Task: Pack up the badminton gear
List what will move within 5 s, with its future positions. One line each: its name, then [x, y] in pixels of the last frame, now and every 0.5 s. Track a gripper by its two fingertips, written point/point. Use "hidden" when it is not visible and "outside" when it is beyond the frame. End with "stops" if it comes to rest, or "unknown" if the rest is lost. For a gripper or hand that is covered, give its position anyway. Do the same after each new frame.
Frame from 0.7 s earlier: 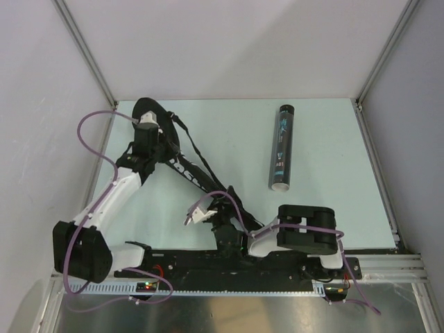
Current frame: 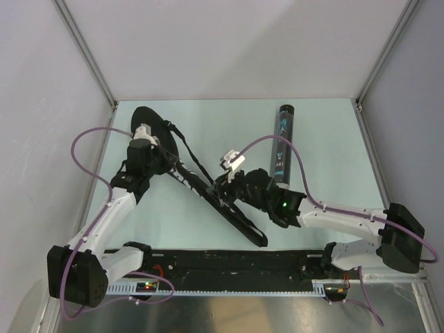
robot's right gripper: [207, 189]/[218, 178] [211, 202]/[220, 195] [202, 198]/[210, 195] [207, 197]/[207, 197] [207, 198]/[218, 197] [207, 201]/[214, 203] [205, 200]/[211, 202] [211, 199]/[211, 199] [216, 206]/[221, 205] [209, 206]/[215, 200] [213, 209]/[213, 208]

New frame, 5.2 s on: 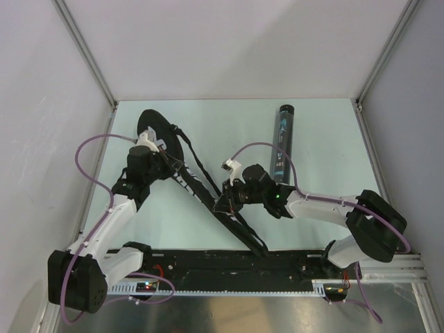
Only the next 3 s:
black badminton racket bag: [191, 180] [192, 180] [191, 179] [187, 174] [183, 171] stops
robot's left gripper: [180, 162]/[180, 162] [182, 162]/[182, 162] [184, 161]/[184, 161] [182, 150]/[182, 150] [181, 146]/[181, 146] [160, 133]/[179, 125] [180, 143]/[201, 145]
robot's right gripper: [214, 207]/[214, 207] [221, 204]/[221, 204] [231, 215]/[231, 215] [251, 231]/[251, 231] [259, 236]/[259, 235] [260, 213]/[281, 212] [274, 188]/[297, 187]

